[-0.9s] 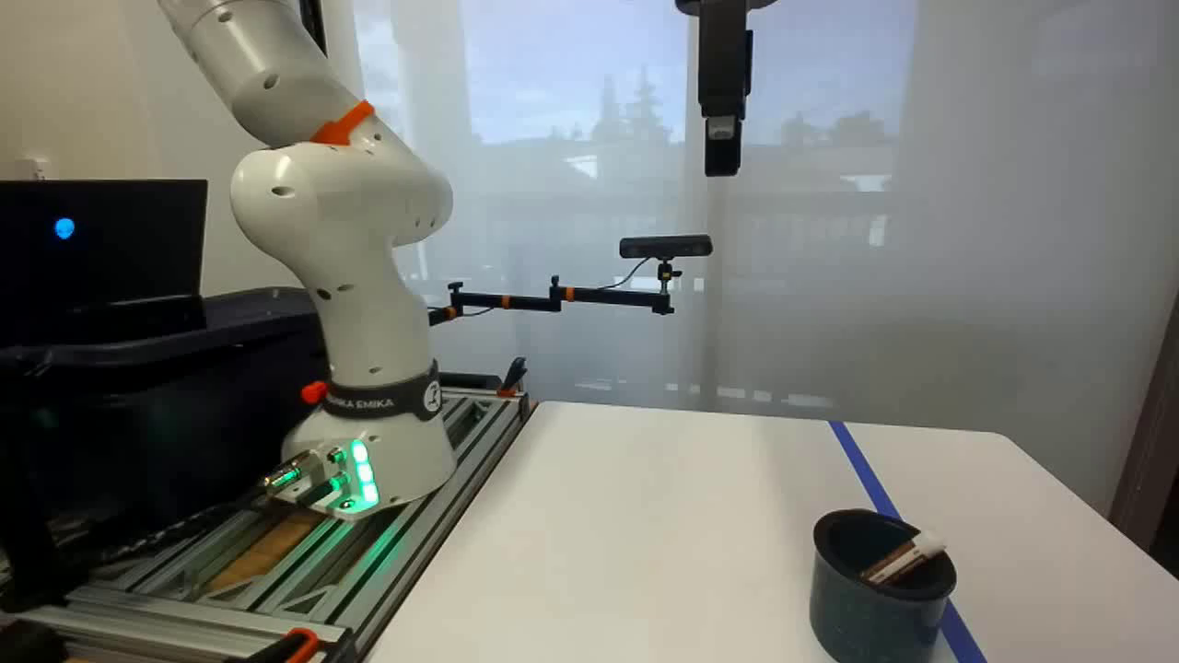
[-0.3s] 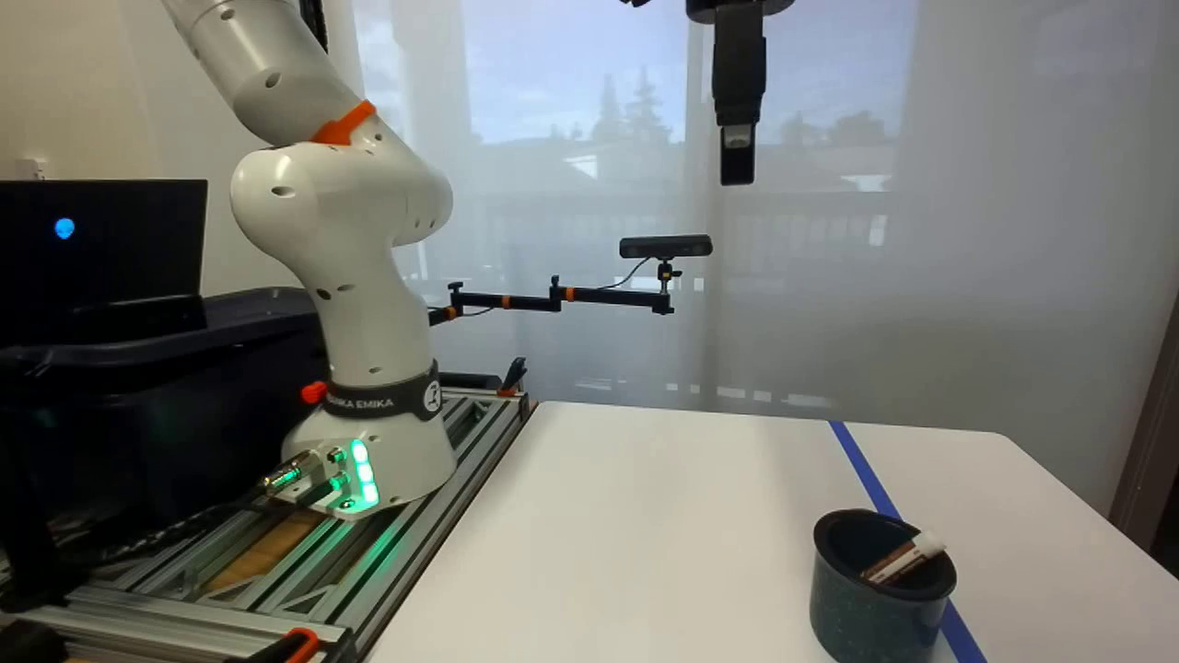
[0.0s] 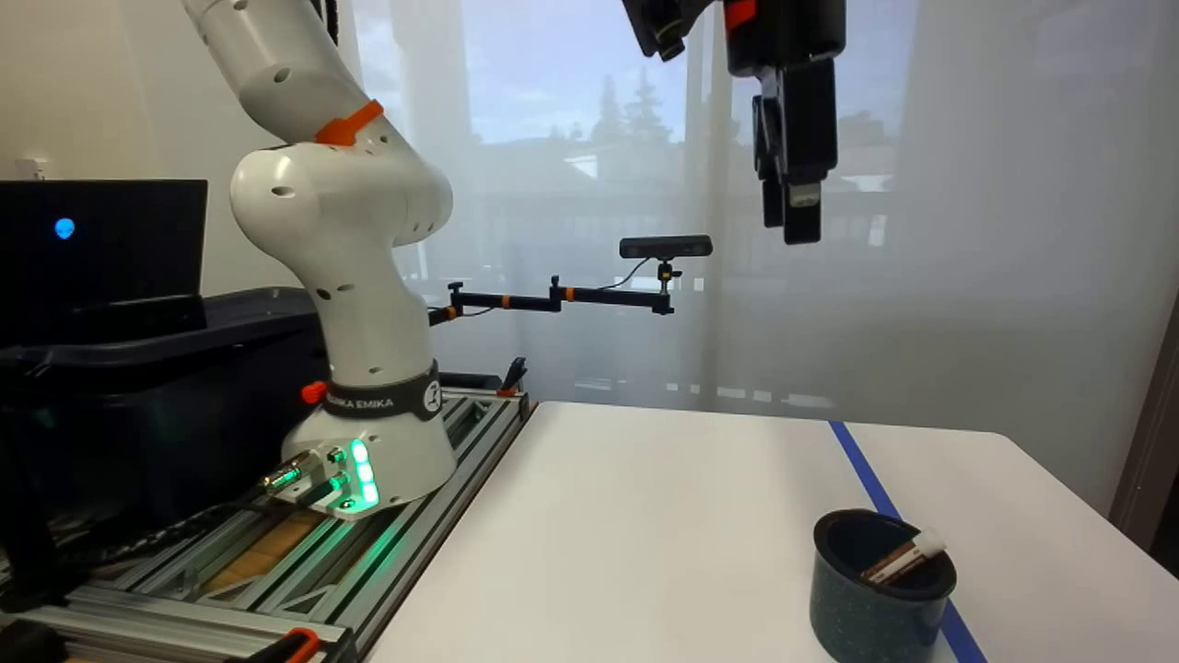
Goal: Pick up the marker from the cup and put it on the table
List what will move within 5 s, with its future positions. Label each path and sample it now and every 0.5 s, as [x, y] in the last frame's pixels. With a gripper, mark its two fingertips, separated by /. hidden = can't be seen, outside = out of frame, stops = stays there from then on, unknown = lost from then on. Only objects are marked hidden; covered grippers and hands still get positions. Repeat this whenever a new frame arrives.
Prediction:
brown and white marker: [892, 567] [892, 567] [892, 567] [892, 567] [892, 567] [892, 567] [892, 567] [892, 567] [892, 567] [893, 570] [910, 548]
gripper: [804, 245]/[778, 230] [872, 374]/[811, 335] [891, 410]/[826, 365] [905, 450]/[837, 397] [910, 503]/[848, 439] [935, 531]/[872, 462] [950, 562]/[900, 500] [958, 561]/[926, 520] [964, 561]/[932, 522] [956, 556]/[942, 538] [981, 529]/[965, 512]

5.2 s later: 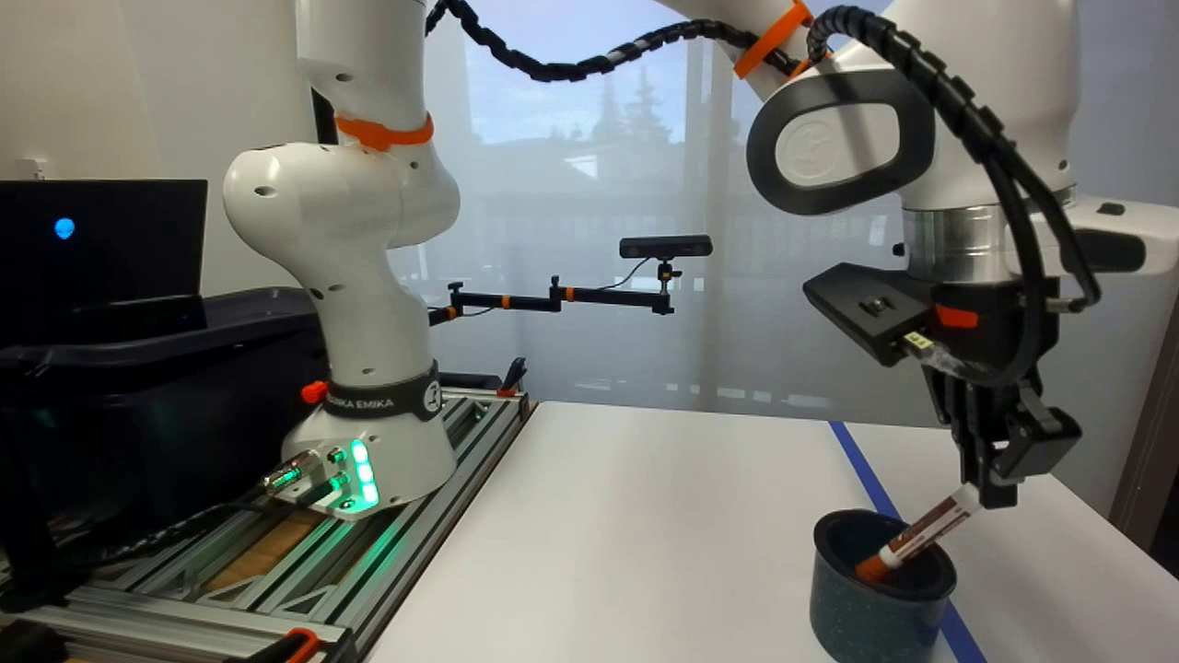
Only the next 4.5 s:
brown and white marker: [919, 534] [931, 530] [920, 549] [851, 626] hidden hidden hidden hidden hidden hidden
gripper: [997, 505]/[980, 489] [1036, 473]/[1017, 457] [1011, 516]/[996, 496] [932, 629]/[924, 602] outside outside outside outside/[1046, 632] [1151, 581]/[1035, 481] [1066, 462]/[978, 397]

